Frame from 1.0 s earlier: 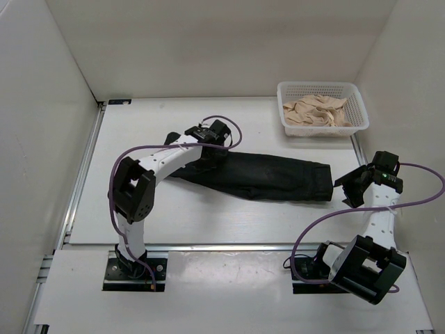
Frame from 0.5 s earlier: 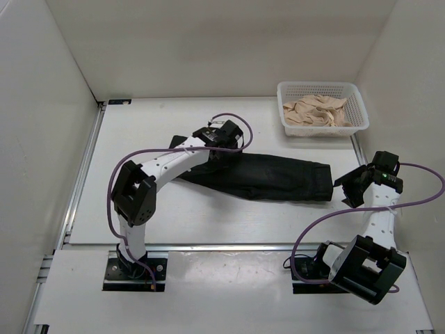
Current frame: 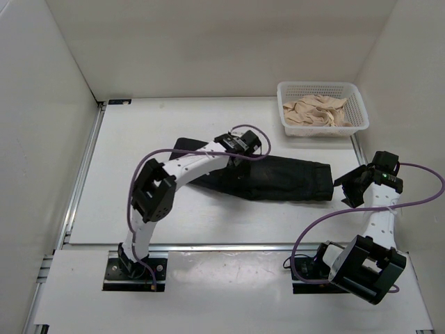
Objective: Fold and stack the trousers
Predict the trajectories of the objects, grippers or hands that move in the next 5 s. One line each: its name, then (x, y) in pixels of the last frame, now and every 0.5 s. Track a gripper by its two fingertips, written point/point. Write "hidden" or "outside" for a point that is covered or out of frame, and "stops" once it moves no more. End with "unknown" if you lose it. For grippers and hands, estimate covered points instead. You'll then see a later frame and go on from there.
black trousers: (249, 173) (248, 172) (240, 171) (224, 168) (218, 167) (214, 167) (212, 167) (219, 166) (232, 173) (228, 172) (219, 170)
robot's left gripper: (218, 177)/(240, 179) (166, 140)/(178, 136) (164, 172)/(181, 167) (157, 155)/(159, 154) (155, 133)/(157, 132) (154, 135)/(156, 134) (153, 135)/(156, 135) (173, 120)/(175, 120) (225, 142)/(228, 142) (210, 134)/(212, 134) (166, 140)/(168, 139)
robot's right gripper: (335, 186)/(343, 199) (335, 186)/(342, 198) (334, 186)/(342, 198) (328, 185)/(334, 194) (235, 161)/(235, 161) (196, 176)/(196, 176) (197, 195)/(197, 195) (255, 162)/(261, 162) (298, 171)/(305, 173) (313, 177)/(320, 180) (310, 179)/(318, 181)

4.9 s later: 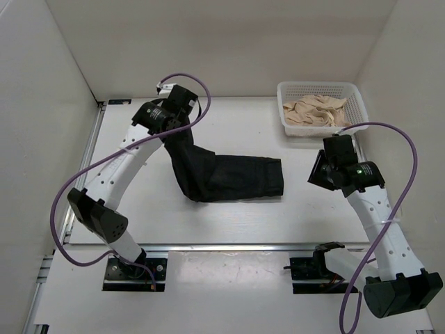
black trousers: (220, 170) (217, 170) (218, 169) (230, 172) (241, 175) (242, 174) (241, 173) (244, 175) (249, 179) (249, 182) (229, 178)
robot's left gripper: (172, 137)/(174, 137) (162, 137)/(164, 137) (164, 135)/(166, 134) (213, 129)/(215, 129) (251, 142)/(266, 143) (226, 145)/(238, 145) (202, 166)/(214, 165) (200, 162)/(213, 161) (213, 168)/(221, 169) (216, 183)/(218, 183) (197, 181)/(199, 181)
robot's right gripper: (311, 179)/(319, 181) (310, 179)/(317, 182) (310, 180)/(317, 183) (310, 181)/(317, 183) (313, 182)/(320, 185) (300, 179)/(310, 182) (270, 171)/(281, 174) (280, 163)/(280, 163) (280, 190)/(294, 194) (278, 189)/(278, 189) (258, 188)/(258, 188)

